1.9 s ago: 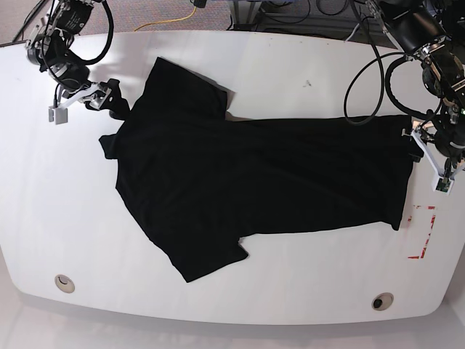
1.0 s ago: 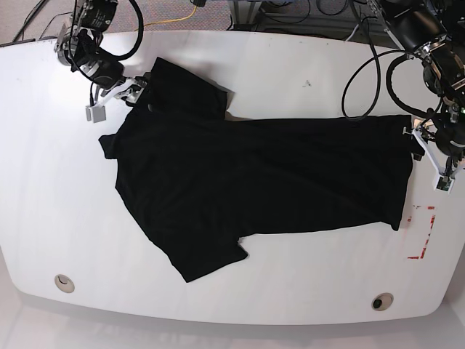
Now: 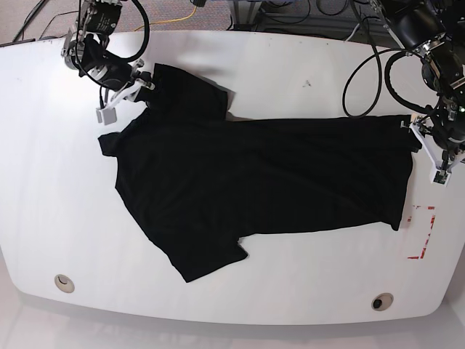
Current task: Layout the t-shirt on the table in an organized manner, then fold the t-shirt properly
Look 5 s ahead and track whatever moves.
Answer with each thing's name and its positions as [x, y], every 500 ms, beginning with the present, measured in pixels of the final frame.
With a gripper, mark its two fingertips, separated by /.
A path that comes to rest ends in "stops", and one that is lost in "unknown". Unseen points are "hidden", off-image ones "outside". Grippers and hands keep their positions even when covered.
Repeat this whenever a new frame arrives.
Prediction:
black t-shirt: [246, 172] [251, 178] [253, 180] [254, 182] stops
robot's left gripper: [440, 161]/[414, 153] [440, 161]/[414, 154] [439, 161]/[414, 153] [439, 158]/[413, 150] [438, 156]/[413, 148] [438, 156]/[412, 148] [437, 152]/[412, 144] stops
robot's right gripper: [161, 110]/[161, 110] [174, 151]/[173, 151] [192, 185]/[192, 185] [193, 208]/[193, 208] [206, 223]/[192, 214] [183, 214]/[163, 211] [179, 212]/[158, 209] [189, 165]/[168, 163] [198, 163]/[177, 160] [215, 169]/[195, 166] [210, 170]/[193, 167]

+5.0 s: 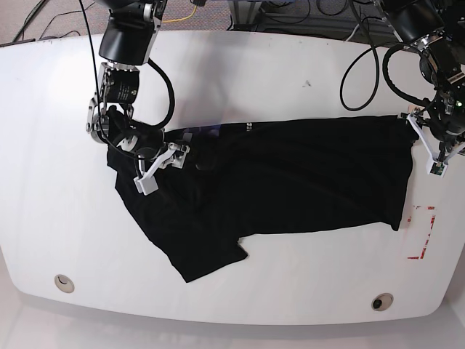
robot's right gripper: [210, 170]/[193, 167] [206, 191]/[205, 190] [237, 223]/[235, 222] [268, 233]/[244, 227] [260, 226]/[231, 233] [253, 236]/[220, 251] [218, 196]/[185, 217] [228, 195]/[194, 219] [231, 209]/[202, 226] [226, 208]/[198, 223] [222, 206]/[202, 216]

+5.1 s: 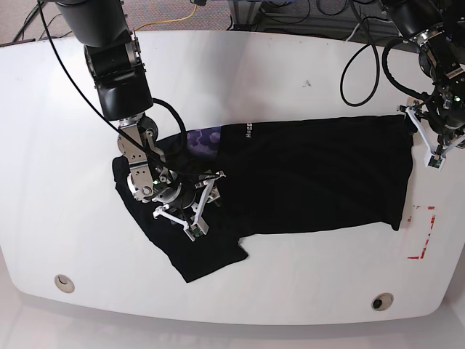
robot's right gripper: [221, 206]/[203, 216] [220, 203]/[205, 211] [222, 200]/[207, 207] [226, 198]/[211, 207] [223, 194]/[209, 202] [222, 196]/[215, 200] [220, 202]/[219, 203] [213, 235]/[213, 235] [222, 247]/[191, 259] [196, 257]/[155, 269] [113, 219]/[82, 206]

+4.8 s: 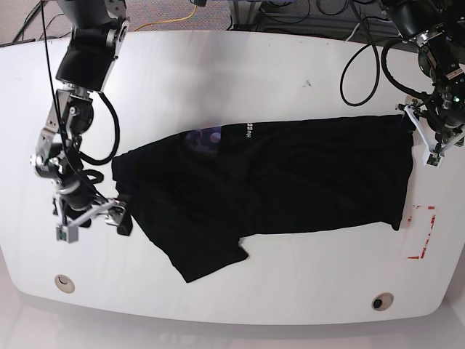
robot's right gripper: [127, 235]/[91, 227] [113, 194]/[86, 179] [118, 184]/[92, 170] [129, 190]/[102, 180] [138, 186]/[112, 176] [125, 184]/[121, 182] [124, 182]/[119, 180] [120, 167]/[114, 165] [114, 158]/[109, 156] [122, 179]/[95, 166] [130, 179]/[110, 165]

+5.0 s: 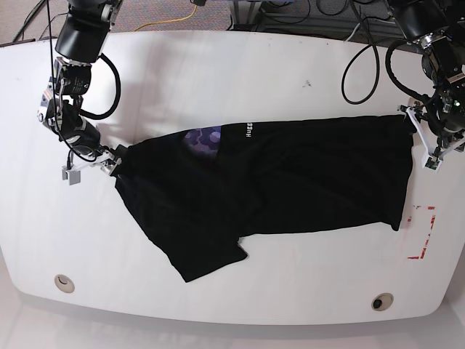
black t-shirt: [258, 184] [258, 183] [257, 183] [256, 183] [256, 183] [256, 184] [255, 183] [254, 177] [246, 151] [231, 125] [207, 122]
robot's left gripper: [434, 144]/[410, 135] [436, 145]/[412, 135] [464, 142]/[435, 134] [444, 140]/[414, 132] [424, 133]/[395, 128] [407, 136]/[381, 130] [395, 134]/[392, 133] [398, 127]/[396, 126] [403, 99]/[401, 98] [386, 92]/[384, 91] [355, 98]/[353, 97]
robot's right gripper: [130, 179]/[110, 165] [128, 168]/[125, 166] [126, 168]/[125, 167] [127, 168]/[126, 167] [127, 168]/[126, 167] [127, 167]/[126, 166] [127, 166]/[126, 166] [121, 157]/[120, 156] [109, 122]/[108, 121] [89, 90]/[88, 89] [76, 82]/[75, 81]

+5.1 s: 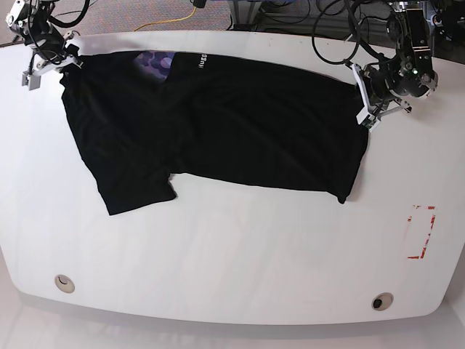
black t-shirt: [203, 122] [213, 114] [212, 109] [214, 108] [228, 103] [238, 103] stops
robot's left gripper: [354, 98]/[352, 96] [366, 82]/[363, 80] [372, 78]/[360, 68] [385, 80]/[363, 61] [408, 79]/[384, 61] [407, 96]/[383, 78] [410, 115]/[385, 98] [440, 154]/[414, 136] [438, 180]/[410, 163] [415, 189]/[387, 174] [413, 193]/[386, 180]
robot's right gripper: [77, 80]/[75, 79] [79, 74]/[77, 74] [78, 73]/[77, 72] [80, 74]/[75, 71] [80, 75]/[75, 71] [79, 79]/[73, 76] [77, 87]/[71, 84] [74, 92]/[68, 89] [71, 101]/[64, 97] [72, 140]/[48, 129] [102, 178]/[79, 169]

